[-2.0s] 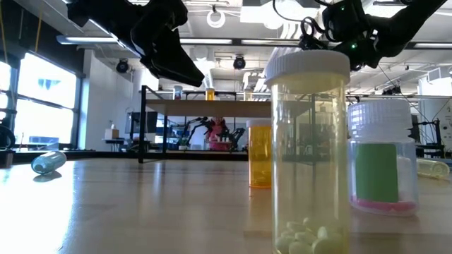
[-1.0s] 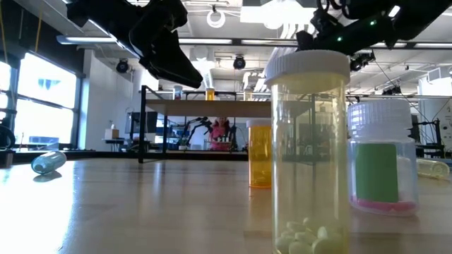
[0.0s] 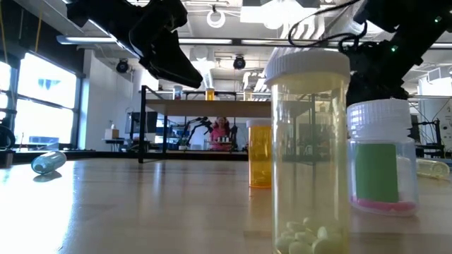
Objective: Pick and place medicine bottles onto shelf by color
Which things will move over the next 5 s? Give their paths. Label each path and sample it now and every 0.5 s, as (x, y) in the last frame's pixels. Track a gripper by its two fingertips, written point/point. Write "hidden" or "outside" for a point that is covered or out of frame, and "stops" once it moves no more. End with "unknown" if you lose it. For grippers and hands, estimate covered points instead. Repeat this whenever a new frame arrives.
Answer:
robot's right gripper: (340, 116)/(350, 120) (359, 137)/(373, 137) (352, 153)/(368, 152) (347, 158)/(362, 155) (340, 166)/(355, 163) (345, 168)/(347, 168) (346, 168)/(347, 168) (359, 159)/(360, 159) (352, 150)/(365, 147) (341, 158)/(354, 158) (336, 153)/(349, 153)

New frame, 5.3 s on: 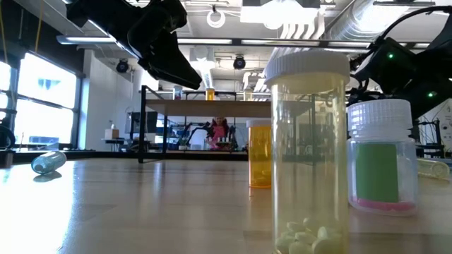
robot's left gripper: (199, 88)/(200, 84) (199, 88)/(200, 84) (199, 88)/(200, 84) (199, 88)/(200, 84) (199, 88)/(200, 84) (199, 88)/(200, 84) (200, 86)/(202, 82) (208, 75)/(211, 69) (215, 67)/(219, 59) (218, 73)/(222, 66) (219, 84)/(223, 80)
robot's right gripper: (334, 152)/(347, 152) (332, 151)/(345, 152) (333, 163)/(346, 162) (329, 167)/(336, 165) (329, 168)/(334, 168) (323, 163)/(327, 165) (274, 115)/(277, 117) (235, 95)/(237, 97) (217, 107)/(219, 108) (209, 101)/(212, 102) (208, 98)/(210, 100)

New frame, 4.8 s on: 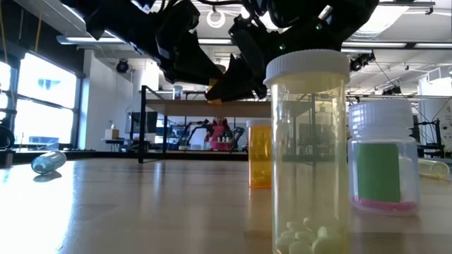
orange pill bottle: (216, 85) (218, 87) (218, 88) (219, 89) (215, 85) (210, 72) (205, 67) (207, 82) (207, 89) stops
robot's left gripper: (218, 84)/(223, 79) (222, 79)/(225, 75) (222, 79)/(225, 75) (222, 78)/(224, 76) (218, 76)/(220, 74) (210, 64)/(213, 62) (204, 56)/(208, 55) (207, 77)/(211, 76) (205, 85)/(210, 84) stops
robot's right gripper: (208, 98)/(210, 100) (210, 102)/(212, 104) (210, 102)/(212, 104) (210, 102)/(213, 105) (223, 95)/(229, 100) (240, 86)/(246, 91) stops

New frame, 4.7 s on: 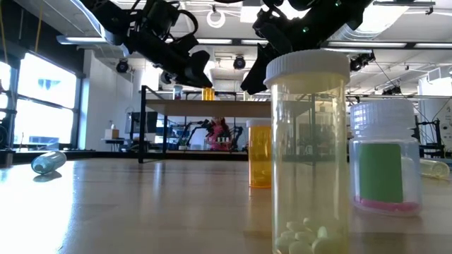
robot's left gripper: (207, 88)/(211, 87) (207, 87)/(211, 87) (207, 86)/(214, 85) (200, 73)/(207, 72) (192, 64)/(198, 62) (190, 66)/(191, 62) (181, 64)/(182, 56) (174, 53)/(172, 40) stops
robot's right gripper: (242, 89)/(248, 93) (242, 89)/(248, 93) (242, 89)/(248, 93) (245, 93)/(251, 96) (274, 116)/(280, 119) (291, 122)/(294, 123) (280, 60)/(268, 78) outside outside outside/(262, 6) outside/(255, 38)

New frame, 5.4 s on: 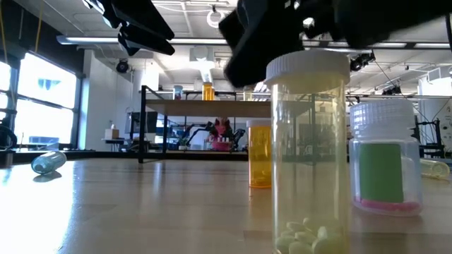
pale yellow pill bottle: (309, 155) (309, 155) (305, 155) (304, 123) (302, 92) (282, 69) (263, 46) (243, 23) (245, 47) (247, 70) (247, 81)
robot's left gripper: (173, 52)/(172, 39) (173, 52)/(173, 39) (174, 52)/(173, 40) (174, 52)/(173, 40) (170, 57)/(169, 46) (169, 58)/(168, 47) (174, 57)/(175, 49) (175, 64)/(178, 60) (173, 71)/(178, 69) (172, 74)/(177, 72) (172, 74)/(176, 72)
robot's right gripper: (353, 33)/(248, 79) (376, 72)/(262, 108) (355, 98)/(278, 116) (348, 105)/(291, 118) (342, 43)/(289, 67) outside outside (243, 15)/(245, 17) (252, 45)/(255, 47) (244, 64)/(247, 67) (246, 84)/(249, 86)

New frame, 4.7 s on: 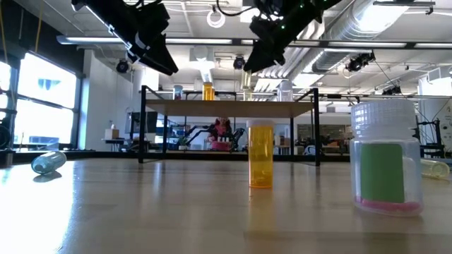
pale yellow pill bottle: (246, 79) (247, 83) (248, 86) stops
robot's right gripper: (244, 71)/(247, 73) (248, 87)/(251, 89) (247, 90)/(250, 92) (247, 90)/(251, 92) (246, 89)/(250, 92) (248, 90)/(251, 92) (248, 90)/(251, 92) (250, 90)/(253, 92) (251, 89)/(254, 91) (250, 92)/(253, 93) (250, 92)/(253, 94)

